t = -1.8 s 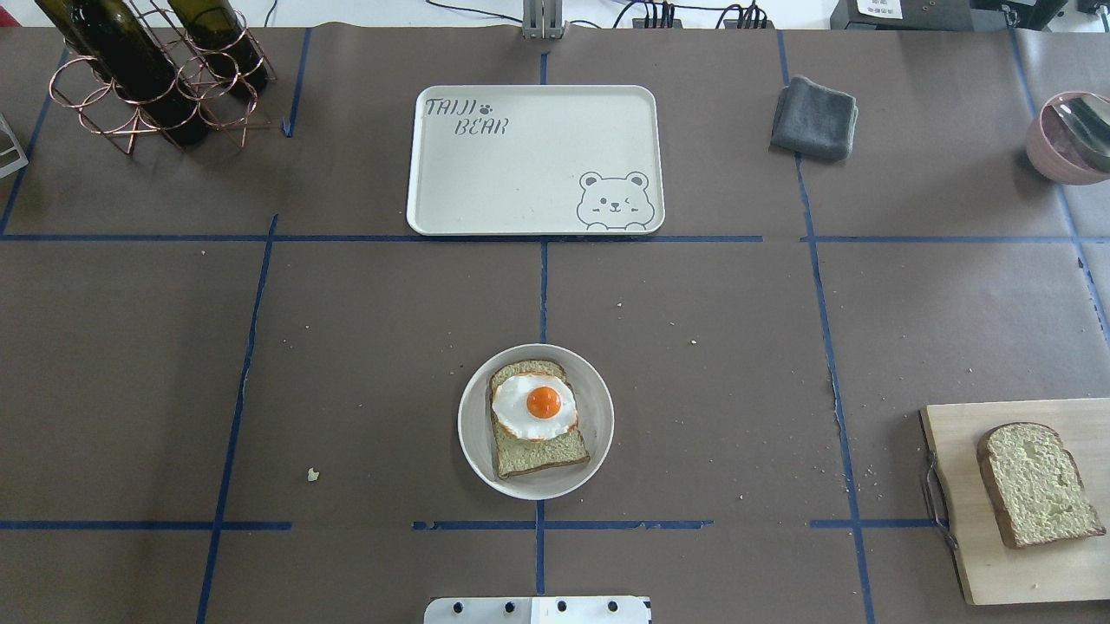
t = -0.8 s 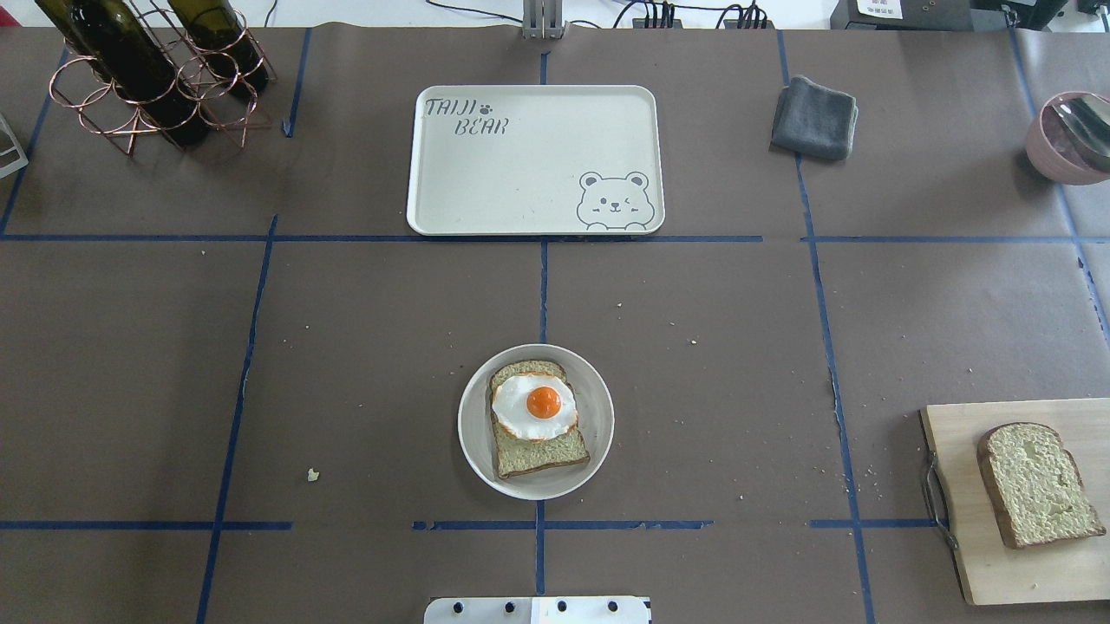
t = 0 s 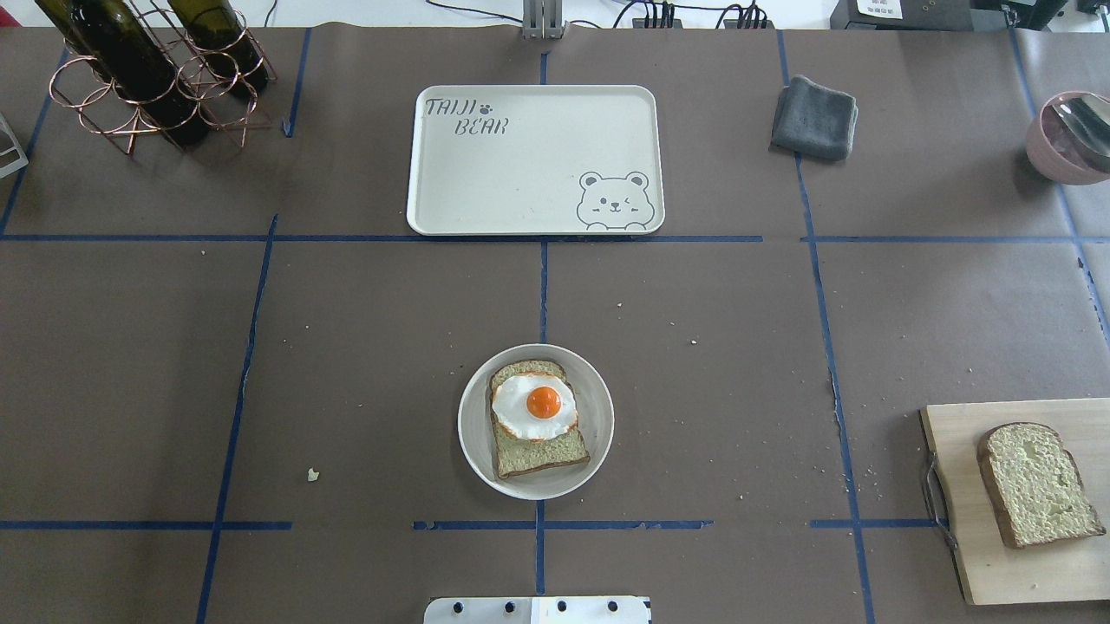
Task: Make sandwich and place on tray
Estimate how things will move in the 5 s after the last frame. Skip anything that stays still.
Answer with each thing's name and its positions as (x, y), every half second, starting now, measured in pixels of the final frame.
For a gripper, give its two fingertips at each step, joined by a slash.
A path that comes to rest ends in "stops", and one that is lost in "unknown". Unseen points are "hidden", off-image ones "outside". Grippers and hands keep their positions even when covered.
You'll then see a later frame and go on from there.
plain bread slice: (1039, 485) (1039, 485) (1039, 485) (1039, 485) (1039, 485) (1027, 478) (994, 457) (960, 436) (812, 368) (616, 368) (545, 392)
robot's right gripper: outside (1059, 381)/(1108, 377) (1041, 429)/(1084, 423) (1041, 446)/(1077, 440) (1037, 453)/(1063, 447) (1045, 451)/(1048, 450) (1042, 450)/(1044, 449) (994, 409)/(996, 409) (835, 326)/(837, 326) (635, 317)/(637, 317) (555, 374)/(558, 374)

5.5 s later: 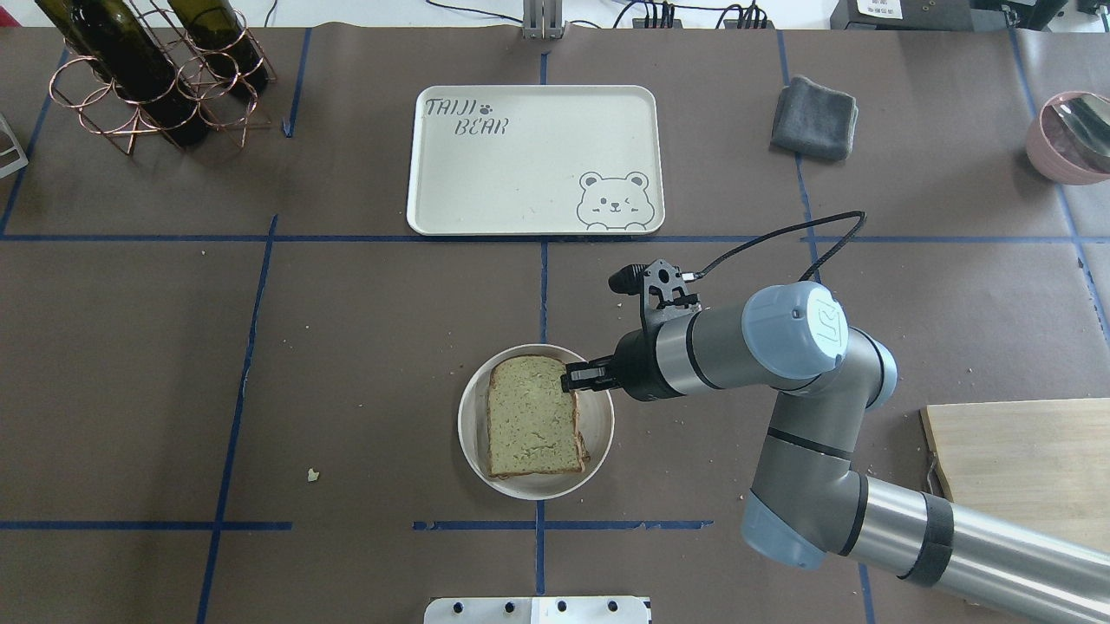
robot's left gripper: outside outside outside outside outside outside (81, 198)/(130, 223) (274, 315)/(333, 318) (410, 388)/(454, 380) (446, 414)/(476, 409) (459, 425)/(481, 421)
robot's right gripper: (563, 385)/(566, 384) (571, 385)/(576, 385) (588, 333)/(642, 332) (744, 251)/(808, 245) (1034, 255)/(1094, 230) outside outside outside stops

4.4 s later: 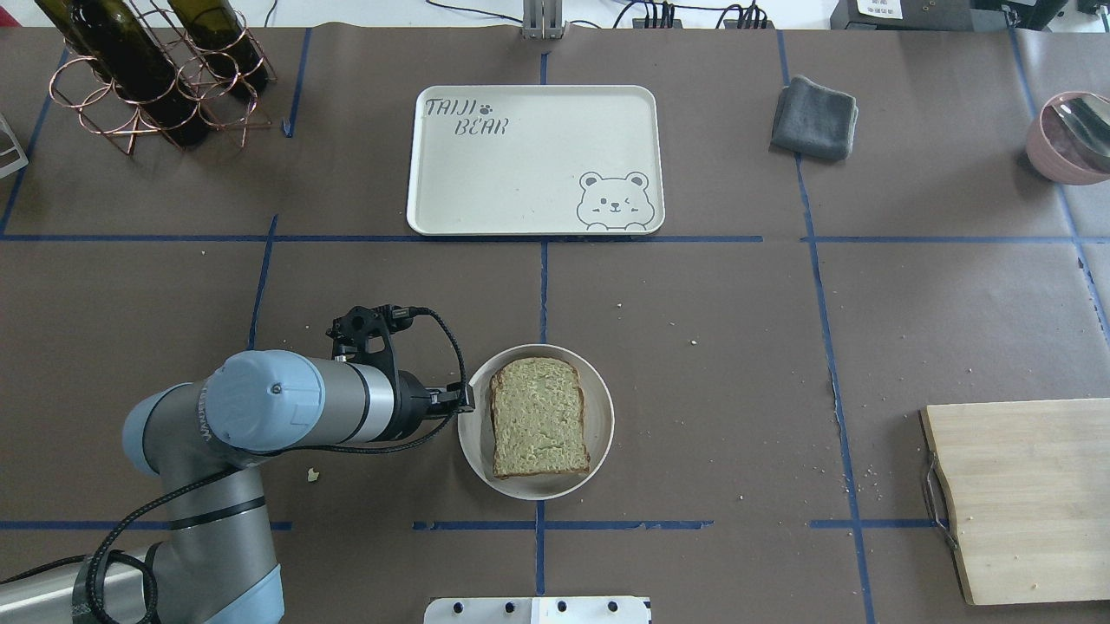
plain bread slice: (538, 416) (543, 415) (549, 414) (545, 352) (539, 275) (534, 198) (540, 144) (546, 130) stops
round white plate: (536, 421) (541, 420) (545, 420) (542, 359) (536, 283) (530, 208) (534, 155) (537, 141) stops
bread slice with egg topping: (538, 419) (543, 419) (549, 418) (545, 357) (538, 282) (532, 206) (537, 154) (541, 141) stops
robot's left gripper: (441, 409)/(472, 403) (457, 423)/(479, 420) (476, 425)/(481, 424) (486, 410)/(489, 410) (474, 355)/(476, 354) (466, 242)/(468, 240) (474, 170)/(476, 169) (482, 159)/(486, 156) (445, 125)/(476, 115) (351, 107)/(411, 101) (181, 107)/(248, 124)

